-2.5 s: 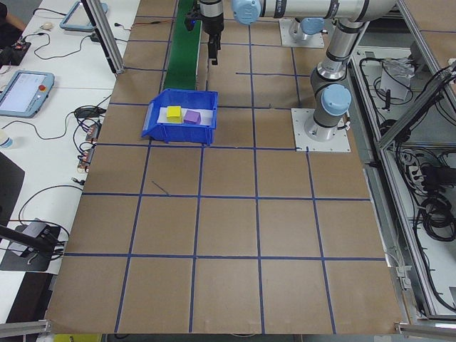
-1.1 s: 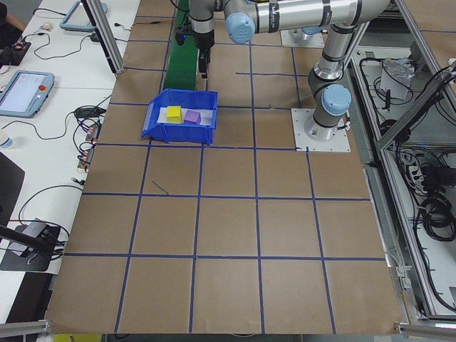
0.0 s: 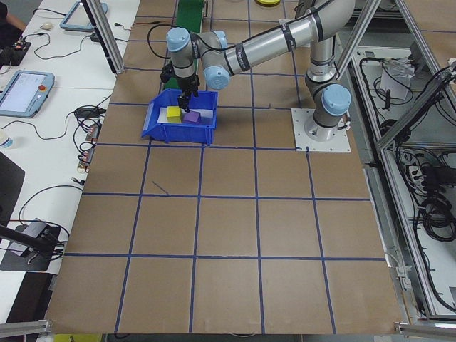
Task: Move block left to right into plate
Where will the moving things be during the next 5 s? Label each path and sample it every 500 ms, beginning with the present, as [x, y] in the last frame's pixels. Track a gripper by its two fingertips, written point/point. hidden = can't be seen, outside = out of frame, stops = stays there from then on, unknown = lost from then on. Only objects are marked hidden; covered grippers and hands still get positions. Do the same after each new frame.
purple block: [192, 118] [192, 118] [192, 118] [192, 118] [192, 118] [192, 115] [190, 103] [189, 91] [186, 83] [184, 78] [181, 72]
robot's left gripper: [187, 110]/[195, 97] [190, 118]/[198, 104] [189, 121]/[197, 108] [186, 119]/[194, 105] [187, 118]/[195, 105] [191, 122]/[196, 112] [193, 121]/[196, 116] [189, 101]/[192, 96] [183, 77]/[186, 71] [182, 63]/[183, 57] [180, 72]/[184, 57]

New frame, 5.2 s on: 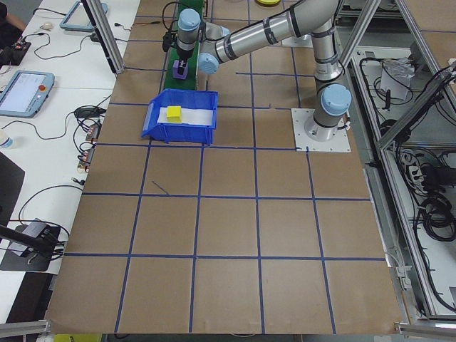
purple block: [180, 70] [181, 66] hidden hidden hidden [182, 46] [183, 44] [183, 40] hidden hidden hidden
yellow block: [174, 114] [174, 114] [174, 114] [174, 114] [174, 114] [174, 114] [174, 114] [174, 114] [172, 101] [177, 83] [187, 63]
robot's left gripper: [181, 74]/[184, 59] [176, 74]/[181, 60] [171, 96]/[178, 82] [171, 112]/[177, 97] [171, 116]/[176, 102] [168, 117]/[173, 103] [168, 119]/[172, 104] [170, 117]/[172, 111] [168, 109]/[169, 105] [173, 72]/[174, 69] [184, 59]/[185, 55]
robot's right gripper: outside outside outside outside outside outside [193, 3]/[197, 1] [189, 8]/[192, 8] stops

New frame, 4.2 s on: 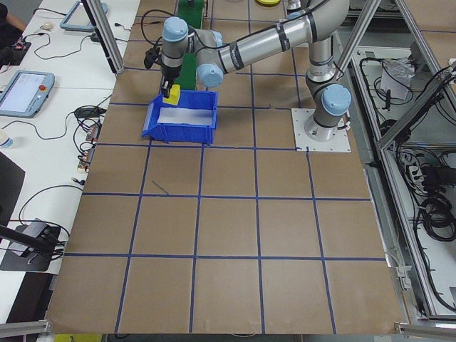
purple block: hidden hidden hidden hidden hidden hidden hidden [188, 9] [190, 5] [193, 1] hidden
yellow block: [172, 94] [182, 73] [188, 60] [187, 62] [185, 65] [186, 60] [186, 56] [187, 52] [187, 48] [188, 45] [188, 41]
robot's left gripper: [167, 93]/[169, 89] [179, 60]/[181, 57] [184, 62]/[186, 58] [180, 68]/[186, 55] [177, 66]/[182, 53] [194, 67]/[197, 51] [215, 67]/[216, 52] [216, 69]/[218, 55] [218, 69]/[219, 56] stops
robot's right gripper: [189, 7]/[192, 8] [190, 6]/[193, 7] [191, 8]/[194, 9] [191, 8]/[194, 9] [191, 7]/[194, 8] [189, 6]/[193, 7] [187, 6]/[191, 8] [185, 7]/[189, 8] [189, 11]/[190, 11] outside outside

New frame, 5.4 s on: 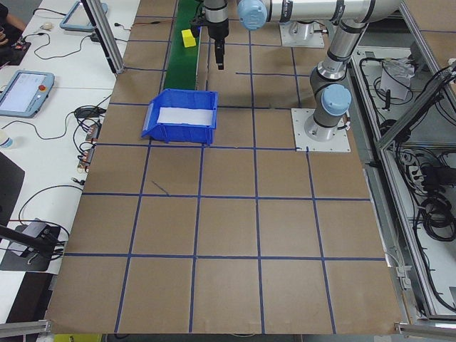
yellow block: [189, 38] [189, 35] [190, 31] [190, 28] [191, 24] [191, 21] [192, 17] [192, 13] [192, 9] hidden hidden
robot's right gripper: outside outside outside outside [190, 0]/outside [188, 6]/[187, 4] [190, 13]/[189, 12] [191, 17]/[190, 15] [191, 14]/[191, 13] [197, 4]/[197, 1] outside

